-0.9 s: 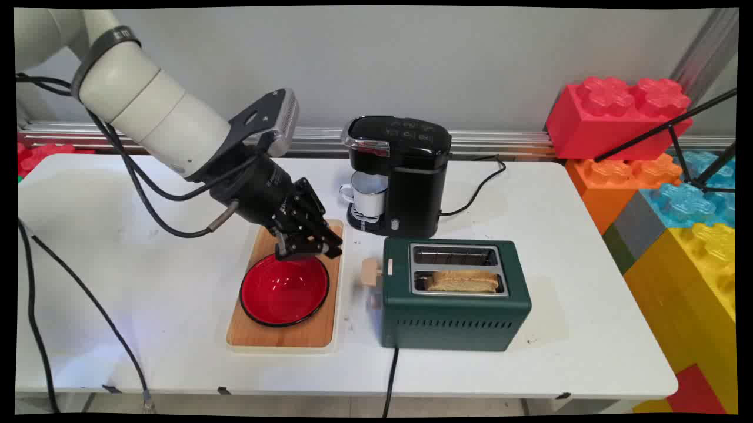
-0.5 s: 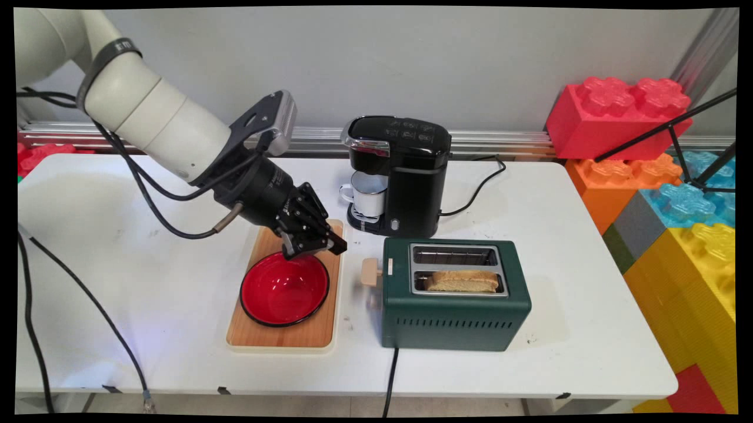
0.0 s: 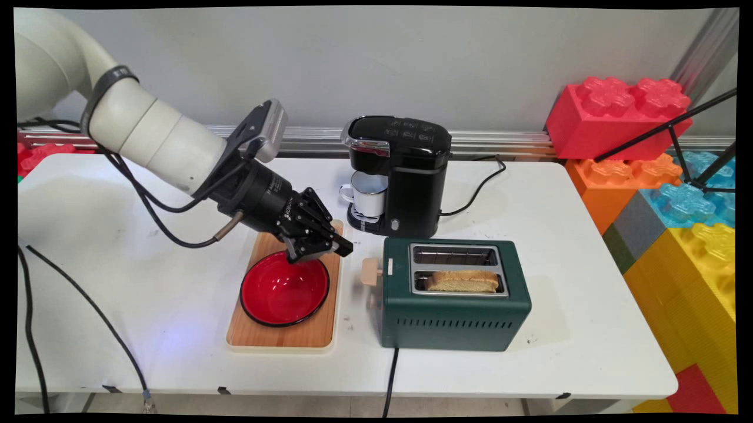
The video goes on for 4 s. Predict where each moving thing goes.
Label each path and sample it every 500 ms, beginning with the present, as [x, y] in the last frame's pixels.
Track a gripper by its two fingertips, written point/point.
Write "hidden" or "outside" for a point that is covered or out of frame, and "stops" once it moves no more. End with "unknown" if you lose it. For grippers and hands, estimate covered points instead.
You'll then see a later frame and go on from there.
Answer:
beige toaster lever: [369, 271] [369, 271] [369, 271] [369, 271] [369, 271] [369, 271] [369, 275] [369, 280] [369, 287]
black robot gripper: [348, 251]/[351, 246] [356, 253]/[358, 247] [359, 254]/[362, 248] [363, 255]/[365, 249] [367, 261]/[369, 255] [370, 266]/[373, 261] [375, 271]/[377, 265] [375, 276]/[377, 270] [374, 282]/[376, 276]

